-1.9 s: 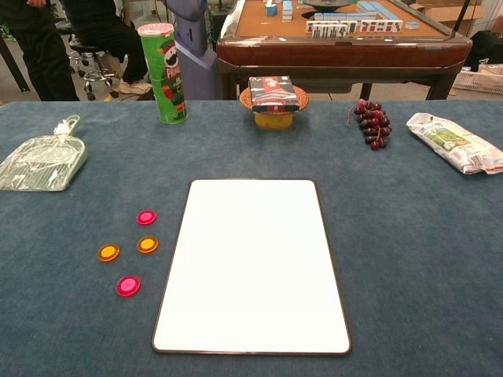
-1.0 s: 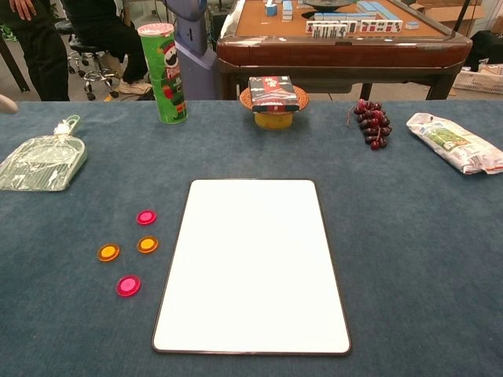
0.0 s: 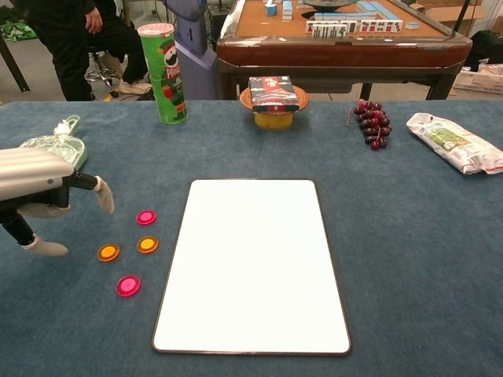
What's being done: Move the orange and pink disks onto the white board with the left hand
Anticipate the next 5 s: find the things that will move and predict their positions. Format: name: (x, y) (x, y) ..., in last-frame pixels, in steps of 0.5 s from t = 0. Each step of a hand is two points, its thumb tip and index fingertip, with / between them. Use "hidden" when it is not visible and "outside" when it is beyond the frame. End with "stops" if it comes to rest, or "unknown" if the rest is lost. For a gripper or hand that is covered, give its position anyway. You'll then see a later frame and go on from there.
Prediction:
orange disk: (108, 252) (108, 252) (108, 252) (108, 252) (108, 252) (108, 252) (110, 252) (120, 239) (165, 243) (205, 259) (218, 271)
left robot hand: (66, 251)/(110, 210) (82, 262)/(120, 228) (89, 265)/(121, 235) (92, 266)/(120, 238) (96, 264)/(121, 241) (99, 263)/(120, 243) (101, 261)/(121, 243) (112, 249)/(131, 232) (155, 253)/(177, 236) (188, 267)/(220, 247) (163, 262)/(203, 231)

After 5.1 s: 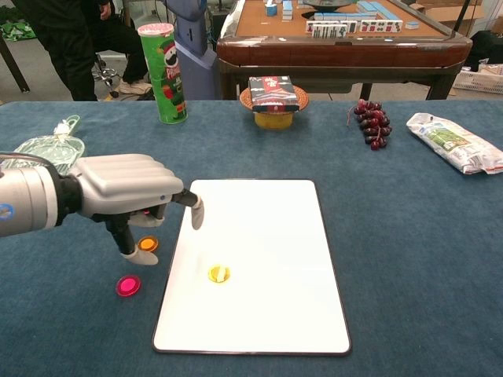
orange disk: (148, 244) (148, 244) (148, 244) (148, 244) (148, 244) (148, 244) (149, 243) (162, 235) (192, 237) (217, 244) (223, 247)
left robot hand: (156, 260)/(196, 227) (141, 254)/(171, 230) (143, 255)/(170, 232) (141, 255)/(165, 232) (139, 253)/(159, 234) (139, 252)/(158, 234) (141, 251)/(159, 235) (154, 243)/(171, 228) (183, 245)/(201, 229) (203, 246)/(226, 227) (191, 245)/(218, 222)

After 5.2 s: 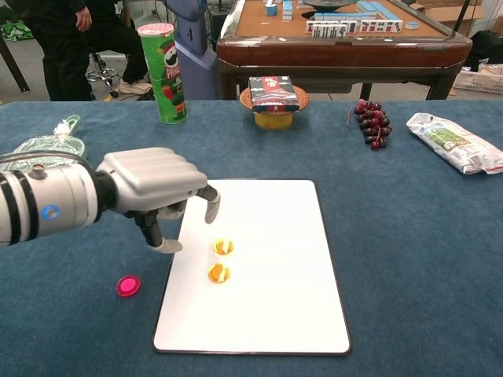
pink disk: (128, 285) (128, 285) (128, 285) (128, 285) (128, 285) (128, 285) (129, 285) (129, 285) (133, 280) (166, 251) (221, 217)
left robot hand: (181, 247)/(208, 221) (140, 273)/(164, 250) (116, 286)/(141, 262) (120, 295)/(146, 272) (122, 297)/(146, 274) (121, 296)/(143, 274) (119, 296)/(141, 275) (119, 295)/(140, 275) (123, 288)/(143, 271) (156, 260)/(176, 242) (211, 226)/(229, 209)

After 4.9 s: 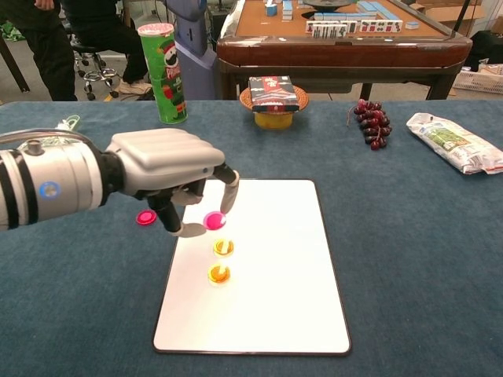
pink disk: (215, 221) (245, 204) (257, 185) (260, 197) (260, 201) stops
left robot hand: (204, 229)/(223, 212) (236, 212)/(253, 196) (249, 192)/(263, 178) (236, 197)/(258, 176) (182, 214)/(204, 193) (153, 218)/(173, 199) (144, 224)/(162, 205) (141, 225)/(156, 207) (140, 226)/(153, 210) stops

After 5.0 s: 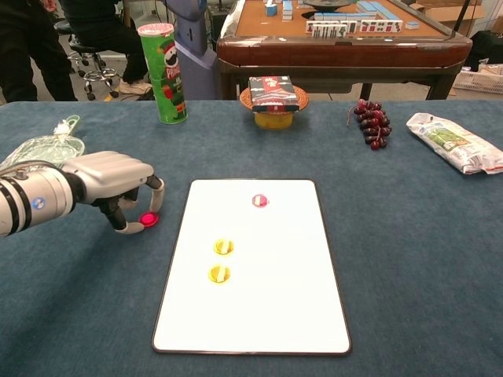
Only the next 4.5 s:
pink disk: (149, 219) (177, 196) (248, 201) (271, 214) (266, 204) (262, 209) (260, 214) stops
left robot hand: (142, 227)/(154, 211) (172, 205)/(182, 189) (240, 209)/(253, 192) (265, 222)/(277, 206) (259, 211)/(271, 195) (255, 210)/(269, 193) (234, 208)/(256, 184) (150, 184)/(178, 152) (39, 161)/(68, 119) outside

